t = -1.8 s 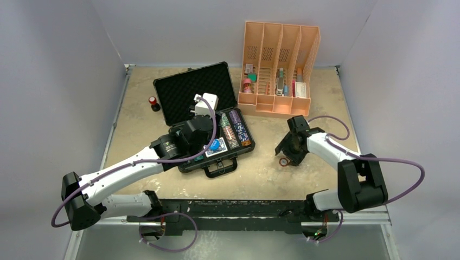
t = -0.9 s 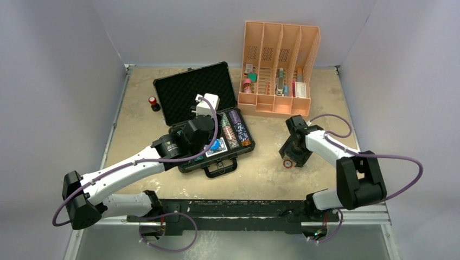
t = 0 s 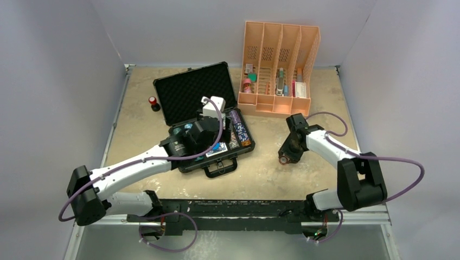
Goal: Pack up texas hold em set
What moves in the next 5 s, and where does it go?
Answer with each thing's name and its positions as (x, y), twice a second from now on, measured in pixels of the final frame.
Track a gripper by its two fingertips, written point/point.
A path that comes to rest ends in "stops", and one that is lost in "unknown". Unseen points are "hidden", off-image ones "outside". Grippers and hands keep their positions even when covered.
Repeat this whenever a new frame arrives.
brown poker chip: (283, 159) (273, 146) (270, 144) (261, 143) hidden hidden hidden hidden (245, 141) stops
robot's left gripper: (216, 123)/(232, 127) (251, 139)/(262, 141) (266, 142)/(270, 142) (261, 145)/(261, 145) (250, 146)/(251, 147) (247, 144)/(248, 145) (244, 141)/(244, 142) (242, 139)/(247, 144) (225, 110)/(235, 117) (198, 79)/(211, 86) (175, 69)/(183, 73)
robot's right gripper: (281, 157)/(287, 161) (272, 143)/(278, 147) (267, 139)/(272, 143) (263, 130)/(276, 138) (270, 124)/(281, 132) (268, 129)/(279, 136) (268, 130)/(278, 137) (268, 130)/(278, 137) (267, 133)/(278, 138) stops

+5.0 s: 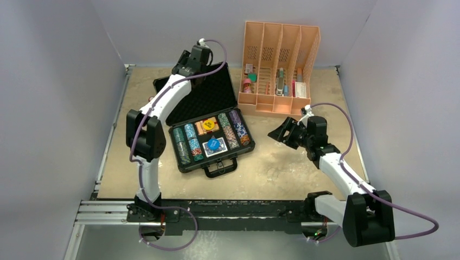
black poker case: (204, 120) (204, 120) (205, 121) (206, 122) (211, 139) stops
robot's left gripper: (175, 69)/(182, 74) (176, 72)/(183, 77) (180, 74)/(183, 78) (188, 84)/(192, 88) (217, 132)/(223, 136) (207, 136)/(214, 138) (201, 143)/(205, 144) (199, 144)/(201, 144) (197, 145)/(199, 146) (196, 146)/(198, 146) (186, 142)/(194, 142)
robot's right gripper: (269, 134)/(279, 138) (269, 135)/(279, 140) (270, 133)/(279, 138) (270, 126)/(279, 131) (270, 126)/(280, 130) (253, 142)/(263, 141) (233, 175)/(242, 167) (217, 184)/(224, 175) (214, 176)/(222, 167) (213, 167)/(221, 160) (217, 156)/(222, 152)

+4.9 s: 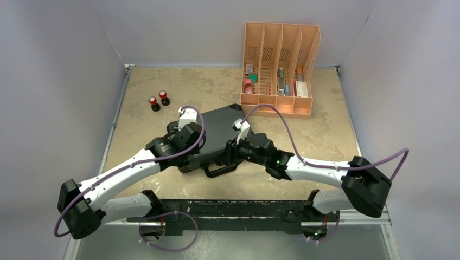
robot's left gripper: (188, 142)/(195, 143) (171, 148)/(184, 146) (177, 152)/(180, 152) (178, 152)/(180, 152) (181, 152)/(182, 152) (184, 150)/(185, 150) (170, 130)/(175, 128) (116, 126)/(130, 119) (95, 134)/(115, 124) (100, 134)/(119, 124) (103, 134)/(123, 124)
robot's right gripper: (216, 157)/(222, 152) (223, 166)/(227, 164) (222, 165)/(225, 163) (221, 163)/(223, 162) (221, 163)/(222, 162) (218, 161)/(220, 160) (231, 137)/(242, 133) (276, 113)/(302, 115) (299, 111)/(324, 117) (296, 113)/(321, 118) (288, 115)/(313, 118)

